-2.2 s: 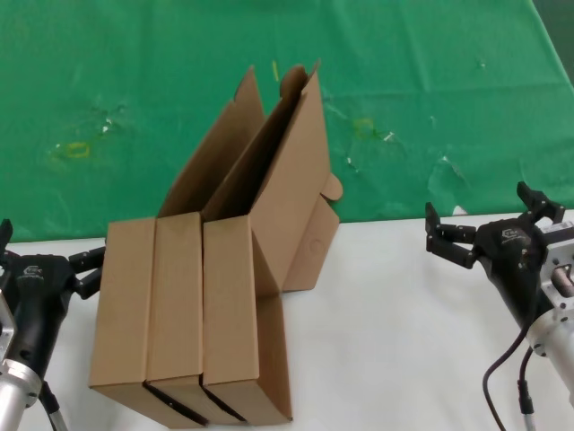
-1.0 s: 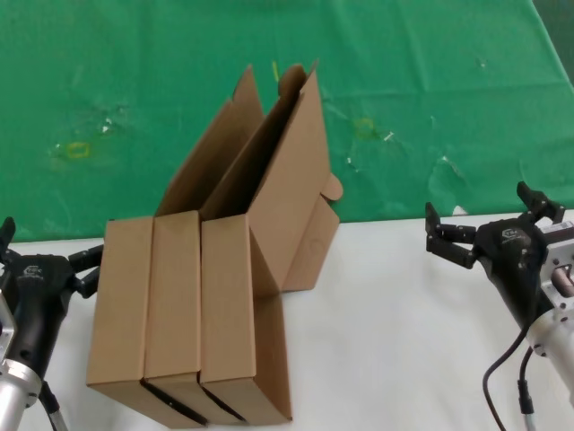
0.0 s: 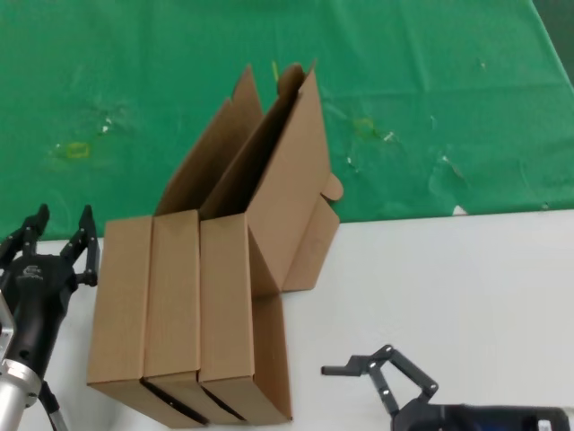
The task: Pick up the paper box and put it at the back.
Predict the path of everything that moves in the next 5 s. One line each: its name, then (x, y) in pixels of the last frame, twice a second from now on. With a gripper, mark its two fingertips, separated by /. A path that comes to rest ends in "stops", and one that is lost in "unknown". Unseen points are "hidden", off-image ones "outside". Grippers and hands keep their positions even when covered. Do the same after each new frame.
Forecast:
brown cardboard box with open lid: (265, 258) (265, 258) (265, 258) (265, 258) (265, 258) (265, 259) (265, 260) (283, 225) (377, 151) (463, 89) (453, 74)
robot's left gripper: (33, 214)/(83, 213) (51, 211)/(67, 211) (56, 210)/(63, 210) stops
robot's right gripper: outside/(328, 367) outside/(269, 372) outside/(257, 351) outside/(274, 364) outside/(265, 370) outside/(258, 386) (254, 420)/(254, 406) (258, 408)/(259, 399) (364, 287)/(365, 279) (460, 190)/(460, 183) (481, 152)/(480, 146)

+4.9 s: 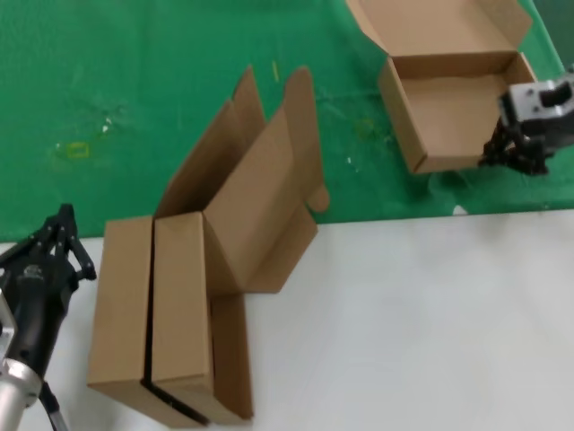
brown cardboard box with open lid: (451, 76) (458, 69) (477, 61) (490, 62) (484, 74) (473, 93) (467, 104) stops
robot's left gripper: (56, 210)/(63, 210) (56, 210)/(63, 210) (56, 210)/(63, 210) (56, 210)/(63, 210) (56, 210)/(63, 210) (56, 210)/(63, 210) (55, 210)/(63, 210) (46, 212)/(72, 211) (27, 216)/(88, 215) (9, 222)/(101, 220) (2, 226)/(105, 223)
robot's right gripper: (481, 162)/(479, 157) (473, 152)/(471, 147) (483, 147)/(482, 142) (502, 149)/(501, 143) (495, 156)/(494, 150) (495, 160)/(493, 146) (498, 169)/(493, 135) (504, 182)/(494, 118) (507, 186)/(496, 111) (507, 187)/(496, 110) (445, 200)/(442, 124)

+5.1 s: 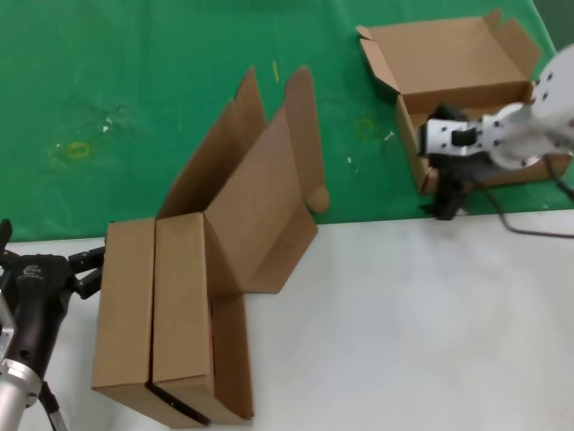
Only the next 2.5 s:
robot's right gripper: (420, 204)/(421, 129) (354, 216)/(375, 145) (332, 216)/(379, 154) (358, 210)/(427, 165) (420, 208)/(508, 185) (427, 208)/(517, 188)

